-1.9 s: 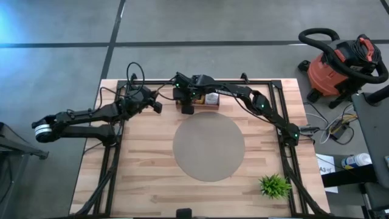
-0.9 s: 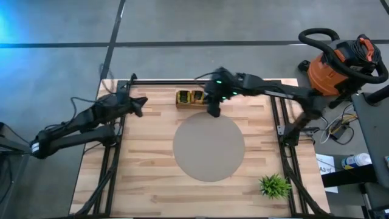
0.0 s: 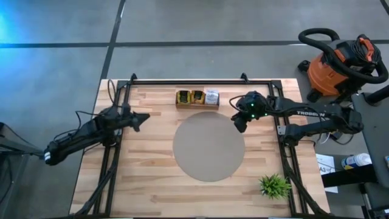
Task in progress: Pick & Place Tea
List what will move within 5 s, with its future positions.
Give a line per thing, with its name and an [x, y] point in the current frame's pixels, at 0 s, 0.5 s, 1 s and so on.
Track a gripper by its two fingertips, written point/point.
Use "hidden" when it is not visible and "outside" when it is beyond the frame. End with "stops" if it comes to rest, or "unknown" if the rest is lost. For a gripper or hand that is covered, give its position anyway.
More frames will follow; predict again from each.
robot's left gripper: [149, 116]/[149, 117] [149, 115]/[150, 116] [152, 131]/[152, 132] [154, 131]/[154, 132] [155, 132]/[154, 133] [157, 137]/[157, 138] stops
robot's right gripper: [230, 119]/[231, 118] [235, 124]/[236, 122] [245, 129]/[245, 128] [246, 129]/[246, 127] [247, 125]/[247, 123] [247, 133]/[246, 130] [258, 151]/[256, 149] [272, 166]/[268, 164] [258, 153]/[257, 151] [249, 132]/[249, 129] [251, 143]/[250, 141]

